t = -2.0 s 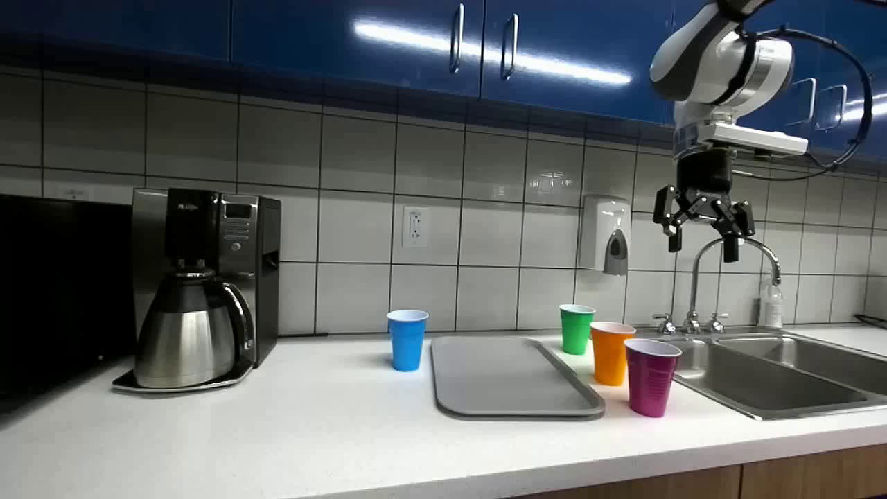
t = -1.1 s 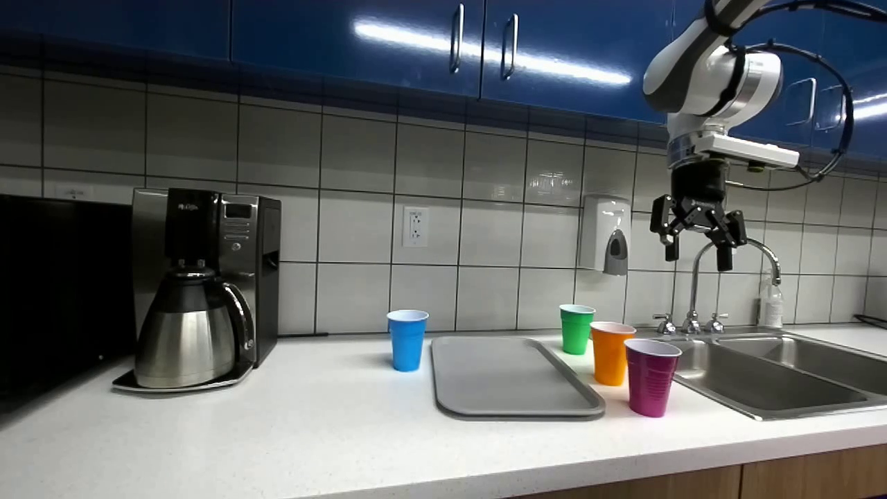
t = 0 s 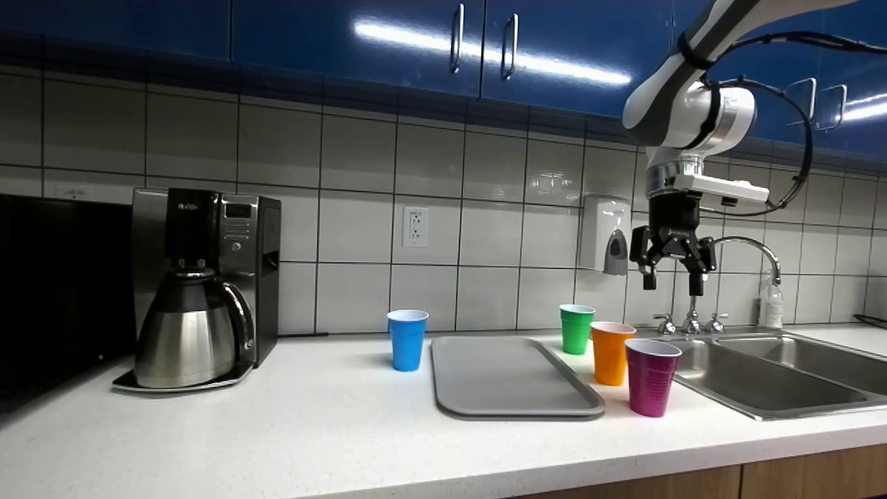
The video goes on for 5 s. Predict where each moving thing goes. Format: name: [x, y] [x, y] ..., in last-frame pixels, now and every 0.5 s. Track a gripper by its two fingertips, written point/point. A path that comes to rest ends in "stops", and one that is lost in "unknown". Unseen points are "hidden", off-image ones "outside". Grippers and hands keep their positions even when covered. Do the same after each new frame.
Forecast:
purple plastic cup: [651, 377] [651, 377] [651, 377] [651, 377] [651, 377] [651, 377] [648, 376] [645, 374] [639, 367] [623, 355] [607, 358]
gripper: [695, 295]/[654, 290] [680, 310]/[641, 308] [669, 326]/[633, 327] [658, 339]/[622, 342] [646, 350]/[611, 355] [643, 360]/[612, 364] [633, 366]/[622, 368] [630, 365]/[627, 365] [624, 353]/[621, 353] [608, 341]/[606, 341] [590, 345]/[588, 345]

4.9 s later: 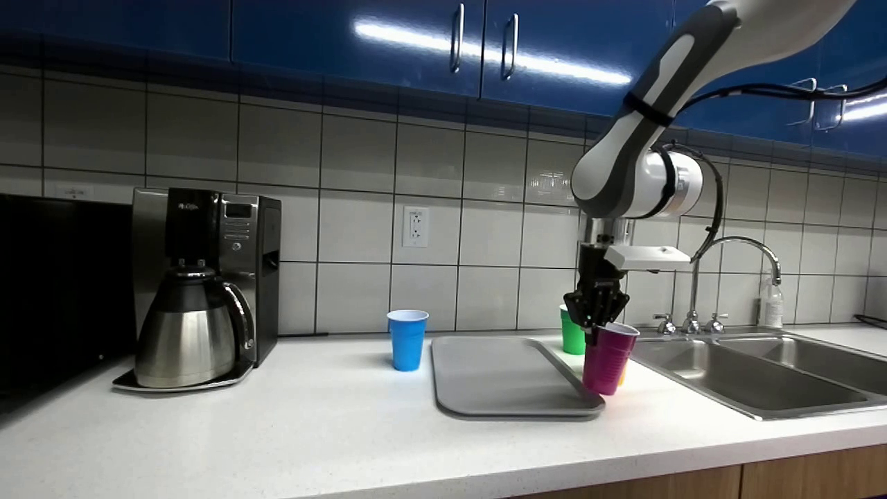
purple plastic cup: [608, 358] [599, 362] [590, 367] [585, 366] [582, 366] stops
gripper: [593, 344]/[591, 345] [578, 347]/[576, 348] [574, 353]/[571, 353] [567, 353]/[565, 354] [565, 354]/[563, 355] [565, 358]/[563, 359] [571, 358]/[556, 362] [578, 346]/[544, 356] [573, 335]/[535, 341] [567, 314]/[529, 317] [568, 300]/[531, 302]

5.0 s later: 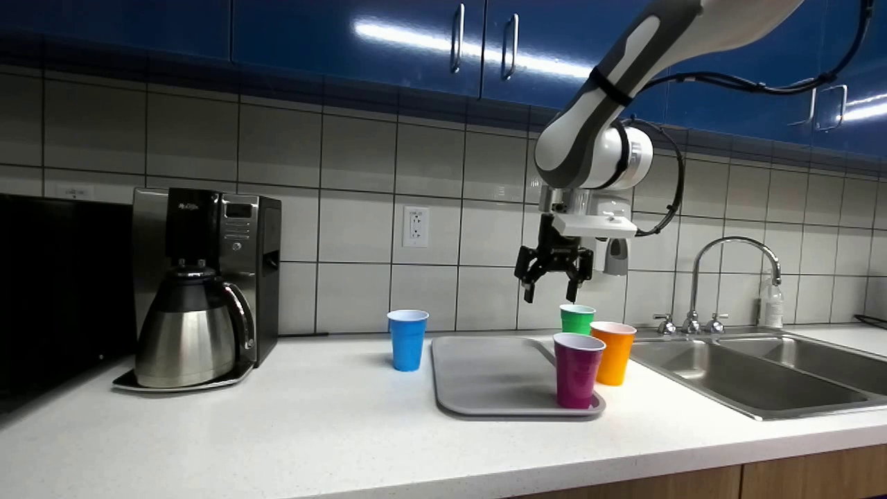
orange plastic cup: [611, 352] [611, 352] [611, 352] [611, 352] [611, 352] [611, 352] [611, 352] [612, 353] [612, 353] [610, 347] [604, 336]
gripper: [568, 300]/[531, 302] [580, 293]/[543, 295] [597, 296]/[559, 297] [606, 305]/[569, 306] [608, 316]/[571, 318] [610, 327]/[573, 330] [612, 335]/[576, 338] [602, 342]/[586, 343] [596, 341]/[595, 342] [596, 337]/[594, 337] [589, 323]/[587, 324]

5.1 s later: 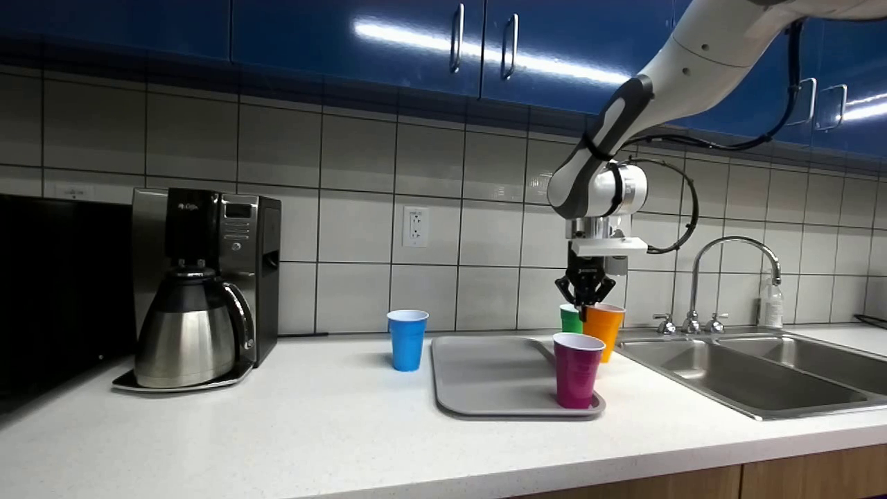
orange plastic cup: [601, 333] [581, 330] [570, 333] [563, 336] [561, 340] [557, 345] stops
gripper: [585, 321]/[584, 321] [567, 320]/[565, 320] [554, 320]/[553, 321] [547, 324]/[546, 324] [545, 330]/[544, 331] [542, 335]/[540, 335] [539, 339]/[538, 339] [547, 338]/[531, 341] [554, 330]/[521, 336] [551, 317]/[517, 322] [556, 300]/[522, 303]

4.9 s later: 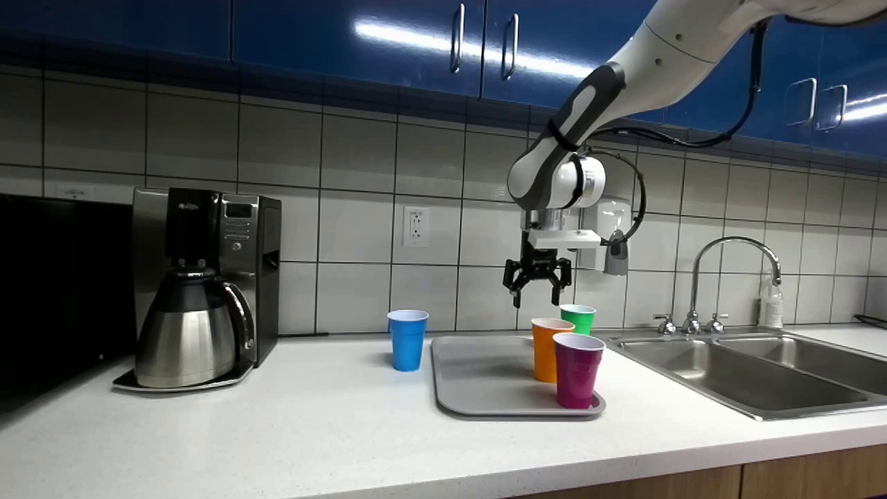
gripper: [553, 304]/[519, 307] [566, 291]/[532, 294] [576, 288]/[543, 291] [578, 292]/[546, 294] [578, 297]/[546, 300] [576, 301]/[545, 304] [576, 305]/[545, 308] [576, 309]/[545, 311] [575, 314]/[544, 316] [571, 319]/[548, 321] [563, 319]/[558, 320]

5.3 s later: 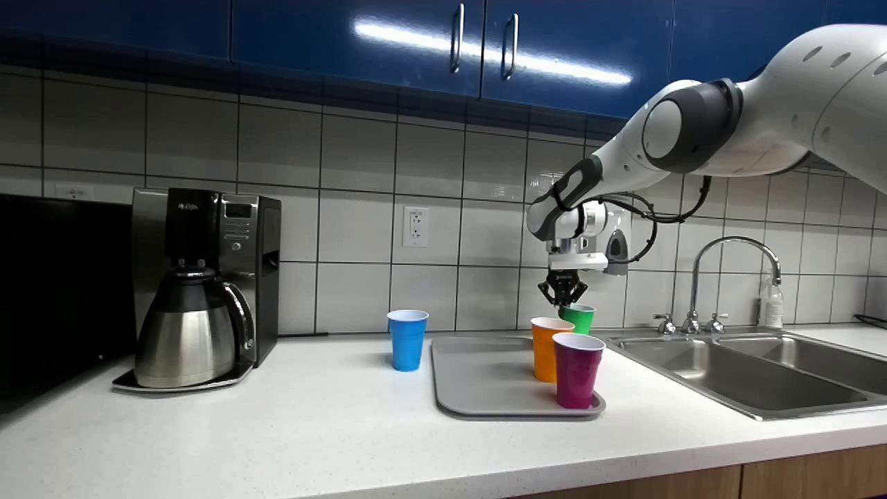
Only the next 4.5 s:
green plastic cup: [577, 330] [574, 324] [564, 312] [557, 310] [546, 316] [542, 322] [540, 327] stops
gripper: [563, 317]/[562, 317] [562, 312]/[561, 312] [553, 300]/[552, 300] [545, 296]/[544, 296] [535, 303]/[534, 303] [528, 311]/[527, 311] [528, 316]/[527, 316] stops

